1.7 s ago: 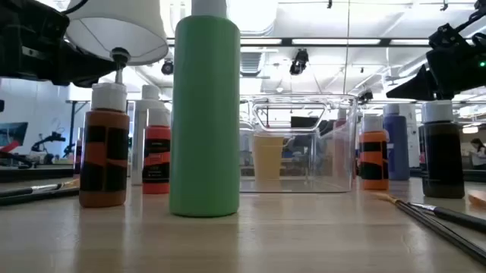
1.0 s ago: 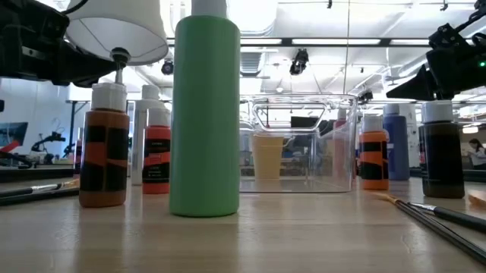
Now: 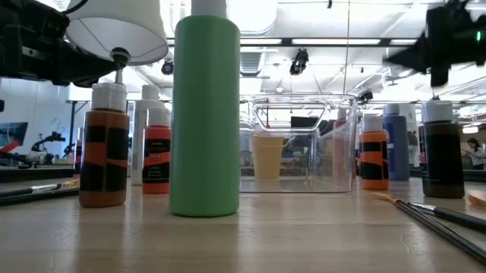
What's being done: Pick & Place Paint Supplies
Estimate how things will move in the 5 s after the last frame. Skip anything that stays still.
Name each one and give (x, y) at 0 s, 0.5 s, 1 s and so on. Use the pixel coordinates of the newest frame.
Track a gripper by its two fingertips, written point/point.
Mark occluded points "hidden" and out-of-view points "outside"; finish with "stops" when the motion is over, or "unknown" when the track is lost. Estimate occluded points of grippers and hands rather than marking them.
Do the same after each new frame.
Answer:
robot's right gripper: (384, 54)/(384, 54) (414, 13)/(414, 13) (405, 19)/(406, 19) (383, 17)/(383, 17) (386, 15)/(395, 20) (384, 30)/(394, 35) (381, 44)/(390, 49) (394, 80)/(404, 82) (387, 92)/(402, 94) (385, 102)/(403, 103) (381, 115)/(397, 114)

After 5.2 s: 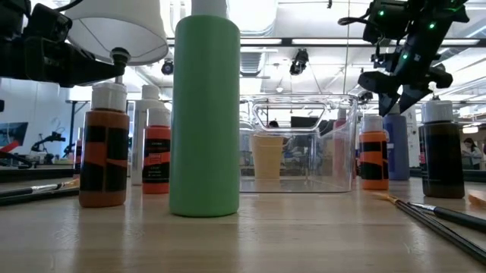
purple paint bottle: (395, 143) (396, 143) (397, 133) (379, 99) (348, 93) (318, 86) (298, 89) (289, 115) (292, 136) stops
robot's right gripper: (381, 118)/(395, 116) (384, 117)/(393, 117) (382, 106)/(390, 106) (369, 71)/(375, 73) (339, 36)/(344, 40) (304, 44)/(309, 47) (288, 56)/(293, 59) (277, 80)/(283, 82) (282, 98)/(287, 100) (283, 106)/(289, 108) (284, 110)/(292, 112)

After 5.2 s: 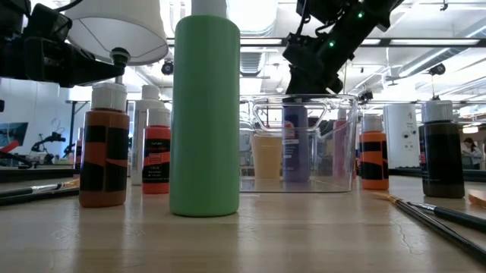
robot's right gripper: (284, 109)/(293, 111) (287, 96)/(297, 99) (320, 77)/(327, 76) (344, 38)/(352, 41) (362, 60)/(371, 60) (352, 92)/(363, 92) (343, 105)/(357, 107) (335, 122)/(349, 122) (336, 127)/(349, 127) (334, 119)/(350, 120) (337, 119)/(346, 119)

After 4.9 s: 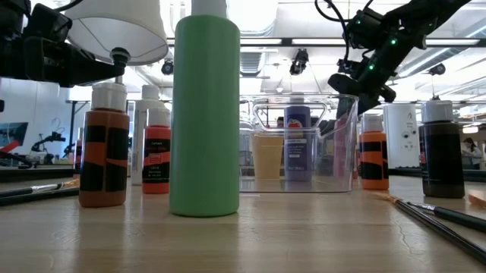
purple paint bottle: (298, 138) (298, 138) (298, 138) (298, 138) (298, 138) (298, 138) (298, 138) (298, 138) (300, 138) (305, 138) (310, 137)
large red paint bottle: (345, 144) (345, 144) (345, 144) (331, 106) (317, 68) (299, 51) (274, 63) (266, 88) (265, 110) (271, 123) (277, 137)
robot's right gripper: (336, 119)/(347, 119) (339, 119)/(344, 119) (339, 119)/(344, 119) (336, 96)/(341, 97) (318, 37)/(322, 40) (297, 6)/(300, 13) (270, 25)/(273, 30) (258, 54)/(262, 58) (260, 78)/(264, 81) (268, 98)/(272, 100) (270, 102)/(275, 104)

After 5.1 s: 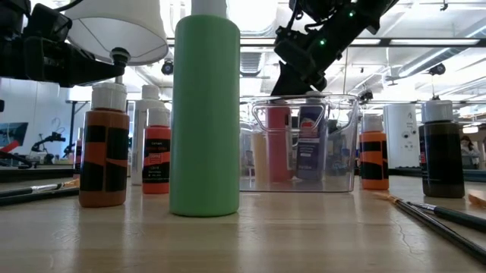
purple paint bottle: (311, 137) (309, 138) (307, 138) (305, 138) (302, 138) (300, 138) (296, 138) (292, 138) stops
large red paint bottle: (279, 140) (279, 140) (279, 140) (278, 140) (276, 140) (273, 140) (269, 139) (265, 139) stops
clear plastic bin: (290, 143) (290, 143) (290, 143) (289, 143) (288, 143) (286, 143) (285, 143) (283, 143) (280, 143) (268, 143) (267, 143)
robot's right gripper: (270, 102)/(276, 104) (263, 89)/(271, 92) (316, 74)/(318, 76) (332, 107)/(332, 107) (330, 136)/(330, 136) (323, 148)/(323, 148) (316, 143)/(316, 143) (319, 144)/(319, 144) (325, 142)/(325, 142) (319, 135)/(319, 135) (326, 119)/(326, 119)

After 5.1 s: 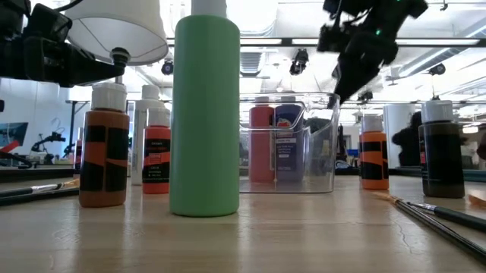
robot's left gripper: (123, 85)/(122, 85) (123, 85)/(122, 85) (125, 78)/(124, 78) (125, 50)/(124, 49) (132, 28)/(125, 16) (169, 32)/(167, 21) (189, 38)/(194, 30) (185, 67)/(193, 62) (183, 89)/(193, 85) (176, 96)/(185, 93) (178, 99)/(191, 96)
robot's right gripper: (330, 106)/(330, 106) (367, 58)/(367, 58) (404, 54)/(404, 54) (420, 35)/(420, 36) stops

